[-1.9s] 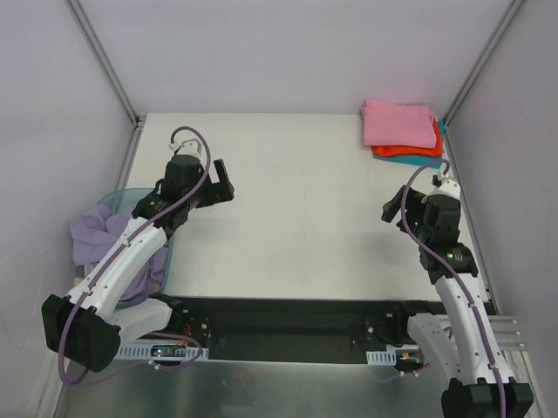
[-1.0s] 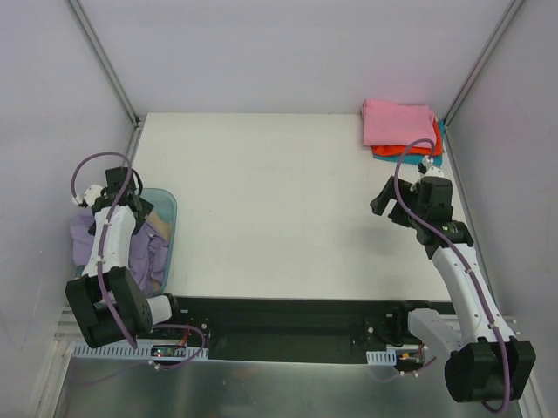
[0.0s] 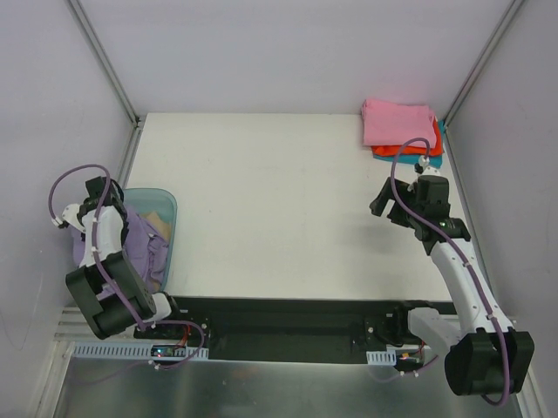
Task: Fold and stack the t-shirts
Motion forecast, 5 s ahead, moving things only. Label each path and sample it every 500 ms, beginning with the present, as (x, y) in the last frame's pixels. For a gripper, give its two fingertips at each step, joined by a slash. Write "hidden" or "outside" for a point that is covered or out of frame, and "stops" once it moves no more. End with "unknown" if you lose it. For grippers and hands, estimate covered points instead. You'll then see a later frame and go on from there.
purple t-shirt: (121, 251) (129, 240) (227, 158) (303, 207) (319, 218) (319, 218) (320, 218) (300, 240) (291, 250) (290, 252) (298, 223)
robot's left gripper: (114, 249)/(115, 248) (136, 157)/(136, 156) (225, 59)/(226, 60) (328, 110)/(352, 118) (238, 177)/(270, 177) (225, 223)/(253, 213) (238, 221)/(246, 217) (232, 205)/(233, 205) (226, 189)/(226, 188) (225, 197)/(226, 197) (223, 173)/(224, 172)
robot's right gripper: (372, 205)/(399, 214) (374, 202)/(401, 211) (376, 199)/(404, 207) (390, 206)/(419, 217) (381, 210)/(410, 221) (350, 203)/(379, 207) (337, 198)/(364, 202) (320, 238)/(336, 238) (327, 209)/(354, 208) (366, 223)/(389, 229) (378, 199)/(378, 199)

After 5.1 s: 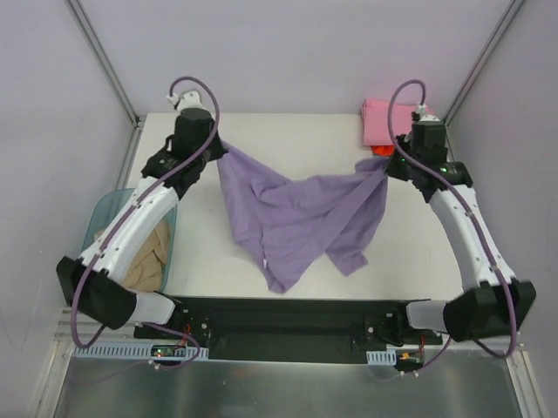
purple t-shirt: (301, 213) (295, 145) (295, 194) (300, 200) (300, 200) (300, 200) (300, 200) (298, 196) (296, 189) (292, 191) (285, 193)
robot's left gripper: (217, 141)/(218, 141) (144, 103)/(145, 102) (178, 96)/(179, 96) (215, 115)/(244, 110) (283, 222)/(312, 232) (303, 281)/(325, 291) (309, 286)/(322, 291) (281, 280)/(282, 280) (238, 213)/(239, 213) (209, 185)/(210, 184) (212, 183)/(213, 183)
robot's right gripper: (386, 166)/(387, 166) (447, 158)/(449, 158) (413, 179)/(415, 179) (386, 195)/(417, 204) (405, 194)/(436, 208) (407, 202)/(437, 218) (408, 205)/(437, 221) (411, 205)/(440, 223) (401, 223)/(429, 239) (401, 225)/(419, 239) (390, 230)/(401, 239)

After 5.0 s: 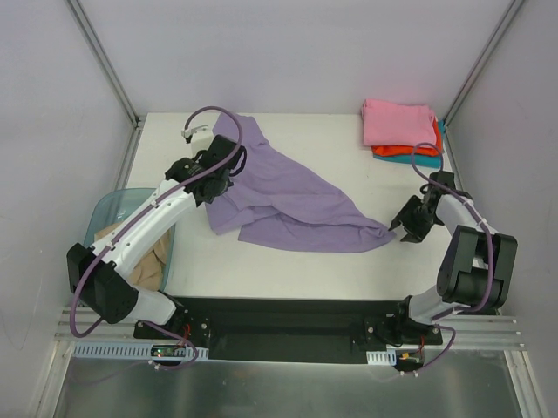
purple t-shirt: (285, 193) (284, 193) (285, 172) (296, 160) (292, 222) (294, 239) (297, 238) (300, 238) (303, 244) (302, 253) (300, 254)
robot's left gripper: (212, 183)/(212, 183) (211, 183)/(211, 182) (189, 136)/(190, 136) (78, 79)/(79, 79) (68, 24)/(70, 24) (242, 105)/(243, 105) (252, 140)/(253, 140) (244, 147)/(245, 147) (232, 190)/(233, 190) (229, 212)/(230, 212) (222, 238)/(223, 238)
robot's right gripper: (391, 229)/(402, 239) (390, 233)/(390, 234) (414, 159)/(414, 159) (527, 116)/(527, 116) outside (429, 160)/(429, 160) (406, 166)/(406, 166) (403, 174)/(404, 174) (413, 181)/(414, 181) (418, 192)/(418, 192) (417, 202)/(426, 204)

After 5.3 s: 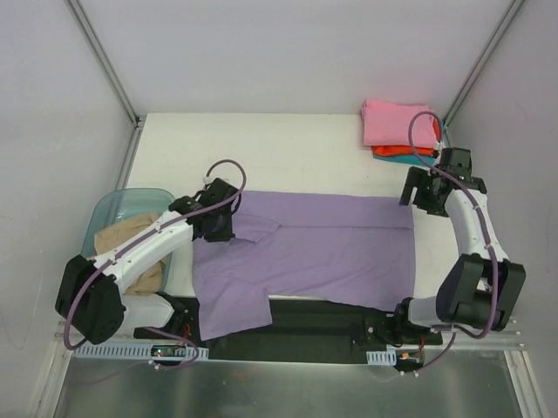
purple t-shirt: (300, 255) (300, 255) (300, 255) (300, 255) (300, 255) (300, 255) (300, 255) (300, 255) (301, 249) (302, 230) (302, 222)
robot's left gripper: (226, 238)/(227, 238) (237, 203)/(237, 203) (237, 214)/(237, 213) (237, 215)/(238, 215) (234, 213)/(235, 213) (227, 237)/(228, 237) (218, 263)/(232, 259) (224, 222)/(253, 213) (225, 211)/(251, 200) (230, 182)/(252, 169) (229, 166)/(251, 153)
robot's right gripper: (400, 203)/(426, 211) (289, 224)/(305, 215) (245, 238)/(254, 229) (248, 231)/(250, 229) (250, 230)/(250, 230) (262, 245)/(262, 245) (261, 263)/(274, 244) (320, 208)/(345, 205) (373, 206)/(396, 218) (378, 191)/(400, 206) (384, 181)/(407, 195)

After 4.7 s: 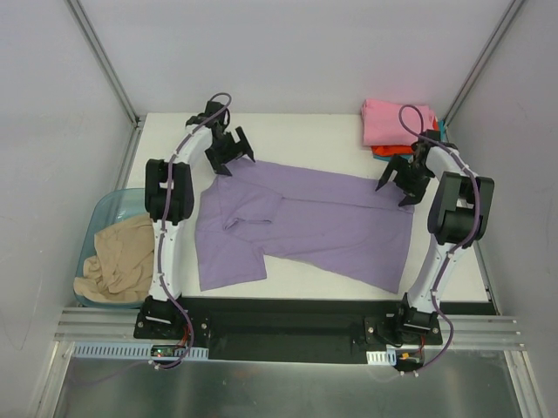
robot's left gripper: (232, 174)/(253, 160) (224, 175)/(248, 163) (230, 202)/(256, 192) (229, 195)/(254, 184) (210, 240)/(240, 229) (194, 282)/(217, 267) (201, 283)/(214, 275) (213, 275)/(213, 275) (212, 270)/(212, 269) (214, 261)/(214, 261) (217, 249)/(217, 248)
robot's right gripper: (378, 190)/(401, 204) (382, 198)/(405, 212) (382, 200)/(406, 213) (384, 191)/(407, 204) (397, 191)/(420, 209) (395, 199)/(416, 219) (401, 206)/(424, 226) (372, 246)/(398, 262) (368, 279)/(390, 293) (378, 281)/(385, 286) (385, 275)/(385, 275)

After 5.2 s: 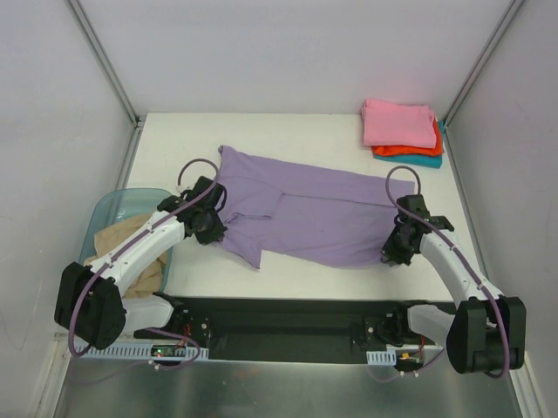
purple t-shirt: (305, 210) (303, 204) (303, 200) (304, 199) (305, 199) (305, 199) (306, 197) (312, 200) (312, 201) (302, 206) (295, 210)
robot's left gripper: (219, 238)/(219, 238) (227, 203)/(227, 203) (228, 177)/(228, 177) (231, 160)/(231, 160) (226, 157)/(252, 149) (238, 185)/(263, 175) (254, 153)/(274, 139) (290, 134)/(304, 120) (298, 113)/(316, 101) (262, 154)/(285, 144) (234, 221)/(259, 210)
robot's right gripper: (385, 260)/(385, 260) (390, 239)/(390, 239) (396, 221)/(396, 221) (397, 214)/(397, 214) (392, 195)/(418, 211) (369, 211)/(395, 224) (325, 254)/(351, 256) (299, 262)/(318, 247) (320, 239)/(345, 234) (297, 268)/(318, 259) (315, 246)/(341, 239)

